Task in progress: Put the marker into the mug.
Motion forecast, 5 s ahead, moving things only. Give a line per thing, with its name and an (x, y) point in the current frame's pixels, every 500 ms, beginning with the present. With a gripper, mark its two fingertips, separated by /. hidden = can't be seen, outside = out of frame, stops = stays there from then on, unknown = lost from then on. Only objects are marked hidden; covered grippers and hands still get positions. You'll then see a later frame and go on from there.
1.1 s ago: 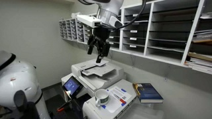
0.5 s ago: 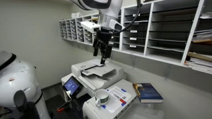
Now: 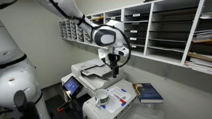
red-capped marker: (119, 99) (119, 99) (119, 99) (119, 99) (119, 99) (119, 98) (119, 98) (120, 97) (120, 95) (113, 90) (108, 90)
gripper: (115, 77)/(112, 70) (123, 90)/(124, 82) (124, 98)/(129, 91) (117, 101)/(125, 97) (117, 98)/(123, 95) (117, 100)/(123, 96) (120, 102)/(123, 100) (123, 101)/(124, 99) (125, 97)/(126, 96) (117, 91)/(118, 89) (110, 90)/(110, 89)

